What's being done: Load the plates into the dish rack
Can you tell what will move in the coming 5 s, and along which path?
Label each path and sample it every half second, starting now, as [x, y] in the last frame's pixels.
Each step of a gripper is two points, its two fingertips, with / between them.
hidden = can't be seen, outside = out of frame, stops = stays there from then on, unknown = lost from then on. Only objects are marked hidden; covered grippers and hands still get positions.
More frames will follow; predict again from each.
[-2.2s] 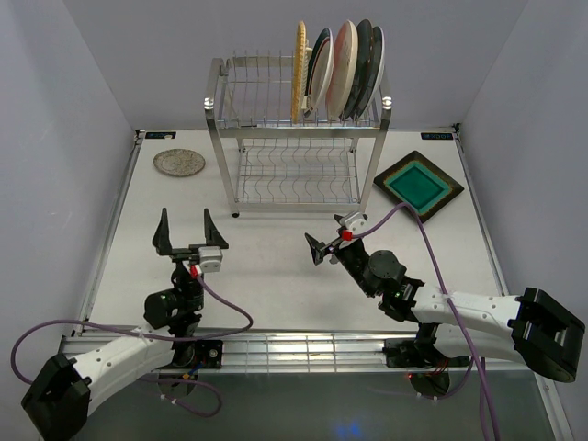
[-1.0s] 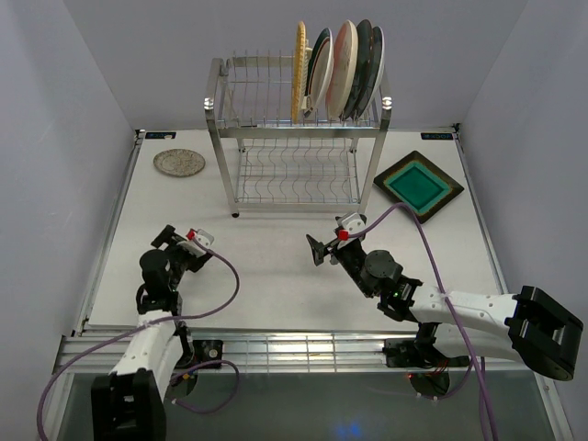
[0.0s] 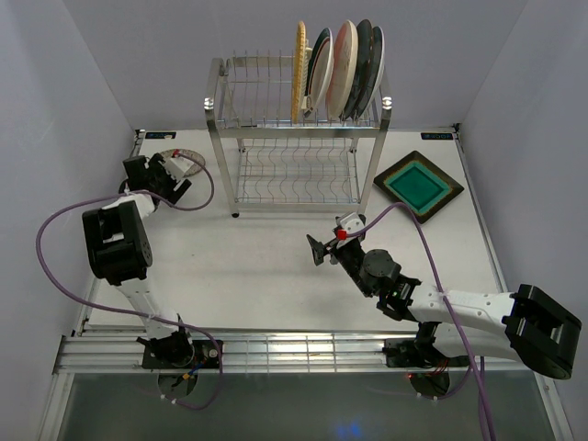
left gripper: [157, 154]/[190, 182] [161, 153]/[189, 177] [165, 151]/[188, 173] [168, 150]/[186, 169] [169, 149]/[184, 171] [159, 144]/[173, 154] [152, 138]/[165, 149] [154, 139]/[166, 155] [158, 145]/[166, 155] [162, 150]/[167, 156] [167, 154]/[168, 157]

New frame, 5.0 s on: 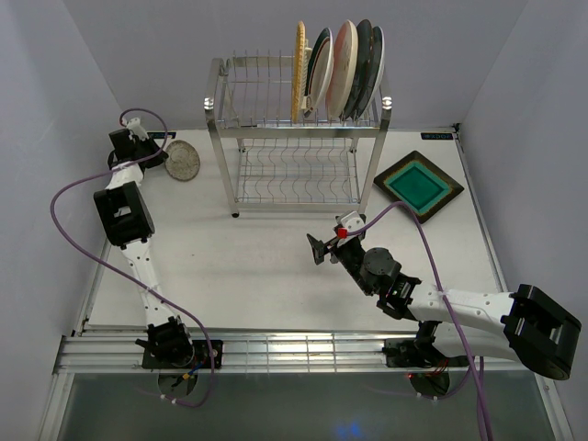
small speckled beige plate: [182, 160] [184, 174] [177, 211] [186, 218] [195, 225] [204, 235] [211, 241] [214, 243] [218, 246] [225, 252] [248, 242]
left gripper: [167, 154]/[168, 157] [170, 166]/[171, 169] [165, 203]/[165, 204] [174, 204]/[174, 206] [183, 207]/[183, 210] [193, 215]/[193, 218] [201, 220]/[201, 223] [204, 221]/[204, 223] [206, 220]/[208, 226] [201, 217]/[214, 230] [205, 220]/[221, 246]
right gripper: [307, 233]/[336, 217] [307, 233]/[336, 217] [305, 235]/[334, 218] [298, 242]/[325, 222] [285, 247]/[310, 227] [260, 248]/[285, 231] [237, 244]/[258, 234] [229, 240]/[242, 236] [226, 239]/[231, 239] [234, 244]/[237, 243] [258, 238]/[261, 238]

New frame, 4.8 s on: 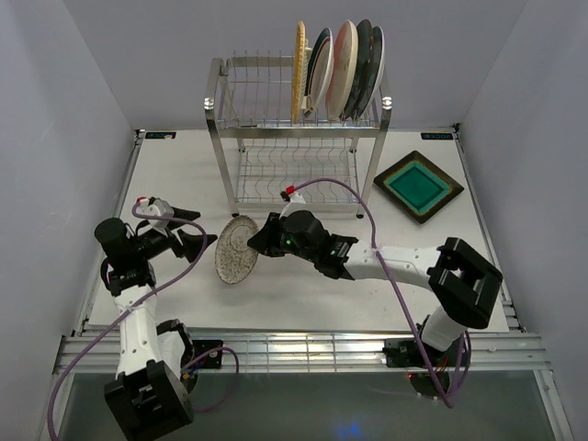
small speckled beige plate: [237, 249] [259, 235] [268, 231] [254, 241] [239, 248] [232, 246] [231, 244] [229, 240] [231, 241] [228, 235] [223, 224]
left gripper: [200, 214]/[218, 237] [209, 227]/[224, 255] [216, 236]/[227, 267] [218, 242]/[225, 271] [220, 248]/[222, 273] [221, 254]/[218, 271] [219, 251]/[216, 269] [218, 248]/[215, 260] [220, 249]/[217, 256] [216, 244]/[217, 250] [210, 234]/[216, 239]
right gripper: [247, 243]/[250, 242] [271, 232]/[274, 234] [280, 229]/[284, 232] [266, 238]/[269, 241] [251, 245]/[255, 247] [244, 242]/[247, 245] [242, 239]/[245, 242] [239, 235]/[249, 241] [237, 235]/[261, 249] [271, 218]/[295, 240] [303, 212]/[321, 240]

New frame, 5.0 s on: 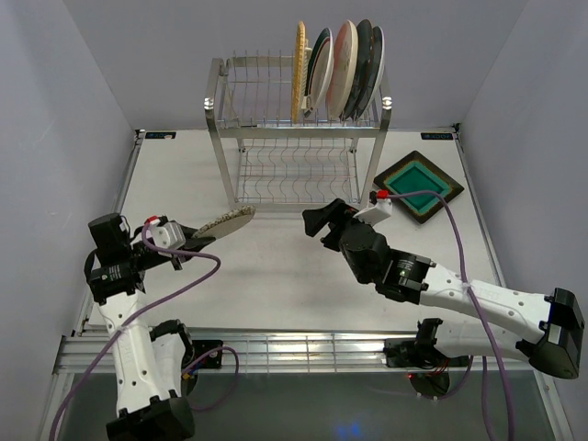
small speckled beige plate: [223, 224] [223, 224] [223, 225] [222, 224] [221, 225] [225, 229] [240, 241] [240, 234] [223, 211] [199, 191] [171, 169]
left gripper: [210, 234]/[216, 239] [210, 234]/[216, 238] [209, 235]/[215, 240] [207, 234]/[213, 241] [208, 234]/[210, 241] [213, 237]/[212, 244] [226, 246]/[225, 253] [226, 239]/[224, 247] [209, 219]/[207, 227] [186, 200]/[184, 209] [160, 180]/[160, 189]
right gripper: [303, 212]/[321, 240] [316, 225]/[331, 238] [321, 248]/[337, 251] [323, 256]/[338, 257] [323, 257]/[339, 258] [324, 257]/[340, 258] [324, 258]/[339, 259] [325, 257]/[340, 258] stops

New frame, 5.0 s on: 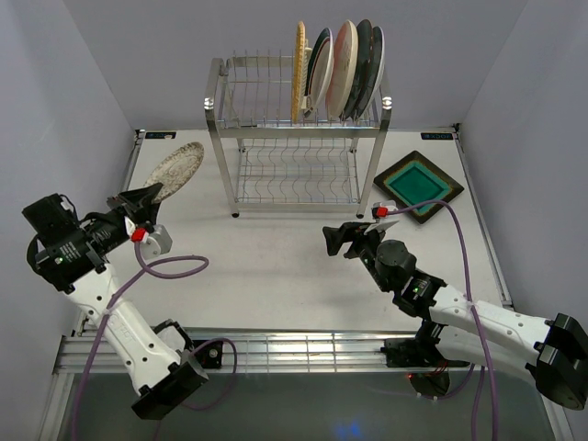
small speckled beige plate: [173, 173] [158, 160] [153, 173] [163, 181] [176, 183] [176, 155] [162, 125] [167, 108] [182, 94] [180, 59] [222, 49]
left gripper: [163, 184]/[162, 193] [147, 171]/[148, 181] [144, 185]/[146, 194] [155, 192]/[156, 200] [167, 193]/[168, 202] [168, 166]/[172, 175] [156, 140]/[162, 148] [165, 125]/[166, 129] [184, 112]/[178, 111] [183, 78]/[177, 77] [224, 66]/[217, 65]
right gripper: [329, 255]/[345, 256] [329, 255]/[345, 256] [327, 256]/[343, 257] [315, 264]/[330, 265] [316, 271]/[330, 271] [324, 269]/[339, 270] [331, 268]/[347, 269] [343, 264]/[358, 266] [354, 259]/[370, 263] [347, 248]/[364, 252] [344, 236]/[361, 241]

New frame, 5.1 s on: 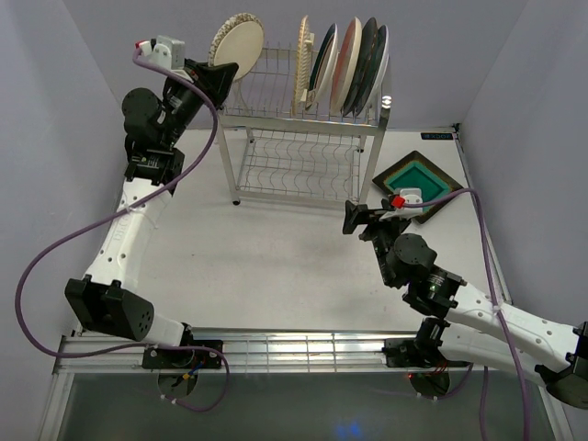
small speckled beige plate: [236, 49] [263, 51] [272, 59] [275, 64] [277, 68] [275, 75] [315, 90] [393, 130] [401, 136] [407, 141] [407, 141]
left gripper: [238, 65]/[231, 64] [266, 63]/[260, 62] [274, 71]/[267, 70] [277, 75]/[271, 74] [279, 77]/[273, 76] [277, 84]/[270, 80] [278, 87]/[268, 73] [273, 93]/[261, 71] [224, 133]/[205, 122] [191, 165]/[167, 159] [200, 172]/[172, 162]
right gripper: [344, 233]/[360, 238] [348, 238]/[364, 243] [349, 238]/[365, 243] [348, 238]/[363, 243] [347, 238]/[362, 243] [346, 238]/[361, 242] [345, 238]/[361, 242] [345, 239]/[359, 243] [352, 236]/[367, 241] [357, 234]/[372, 240] [357, 235]/[371, 240]

